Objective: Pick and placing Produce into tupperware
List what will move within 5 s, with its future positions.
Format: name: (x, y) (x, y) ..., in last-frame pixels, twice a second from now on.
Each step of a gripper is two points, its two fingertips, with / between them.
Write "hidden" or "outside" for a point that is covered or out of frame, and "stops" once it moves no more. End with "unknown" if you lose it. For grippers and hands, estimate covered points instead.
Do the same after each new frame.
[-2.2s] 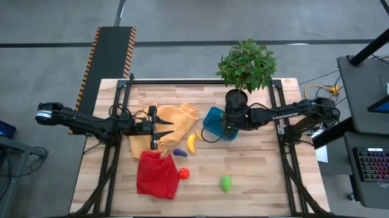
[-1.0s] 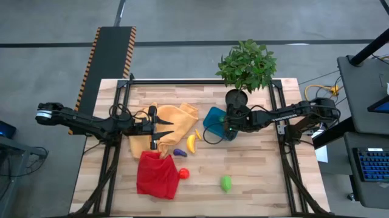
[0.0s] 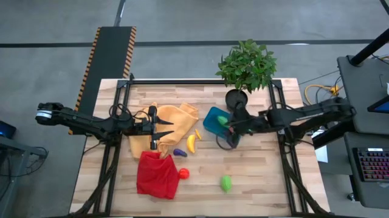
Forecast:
robot's right gripper: (221, 132)/(225, 125) (228, 152)/(232, 145) (221, 177)/(227, 169) (219, 188)/(225, 177) (221, 184)/(233, 175) (222, 183)/(234, 176) (222, 184)/(234, 177) (223, 183)/(233, 177) (225, 183)/(232, 178) (224, 171)/(231, 165) (216, 141)/(223, 135)

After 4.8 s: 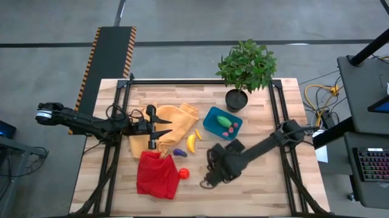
robot's right gripper: (218, 154)/(225, 147) (219, 126)/(225, 119) (229, 119)/(236, 113) (229, 119)/(236, 114) (229, 120)/(236, 116) (228, 121)/(236, 115) (221, 122)/(230, 115) (230, 134)/(237, 124) (231, 166)/(227, 156) (231, 139)/(230, 130) (231, 137)/(230, 128)

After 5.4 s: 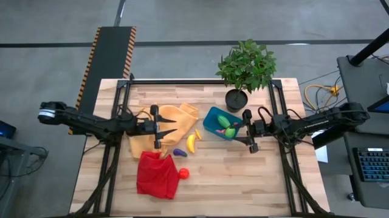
robot's left gripper: (177, 122)/(178, 129) (188, 125)/(187, 137) (195, 129)/(193, 140) (190, 124)/(195, 133) (187, 132)/(196, 137) (186, 138)/(195, 142) (186, 139)/(194, 143) (186, 140)/(194, 144) (188, 140)/(192, 143) (191, 139)/(195, 142) (200, 129)/(203, 133)

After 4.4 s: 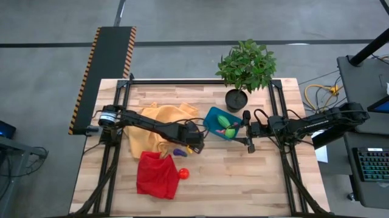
large yellow toy banana: (189, 145) (193, 139) (201, 132) (208, 124) (216, 117) (216, 118) (214, 120) stops
robot's left gripper: (190, 140)/(194, 143) (197, 132)/(201, 136) (206, 114)/(210, 119) (213, 112)/(216, 116) (214, 113)/(217, 117) (214, 114)/(217, 118) (214, 114)/(217, 120) (208, 126)/(206, 133) (201, 135)/(197, 141) (201, 134)/(196, 140) (201, 132)/(196, 138)

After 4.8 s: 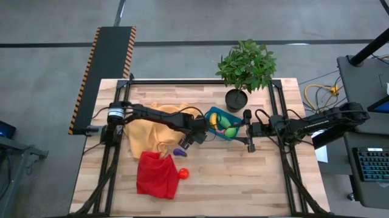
robot's left gripper: (201, 134)/(196, 139) (201, 133)/(196, 139) (200, 134)/(195, 139) (199, 136)/(197, 138) (199, 136)/(199, 137) (200, 136)/(200, 136) (202, 140)/(202, 140) (209, 138)/(209, 138) (216, 134)/(216, 134) (215, 126)/(215, 126) (215, 127)/(215, 127)

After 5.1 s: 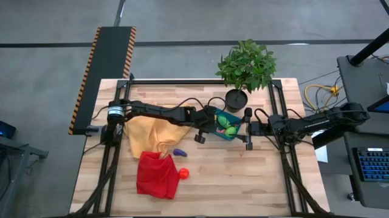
robot's left gripper: (214, 127)/(214, 127) (215, 127)/(214, 129) (208, 125)/(206, 129) (200, 116)/(199, 121) (183, 124)/(182, 135) (178, 141)/(177, 151) (178, 147)/(177, 157) (181, 149)/(179, 159) (181, 150)/(180, 160) (181, 152)/(180, 158) (182, 152)/(180, 157)

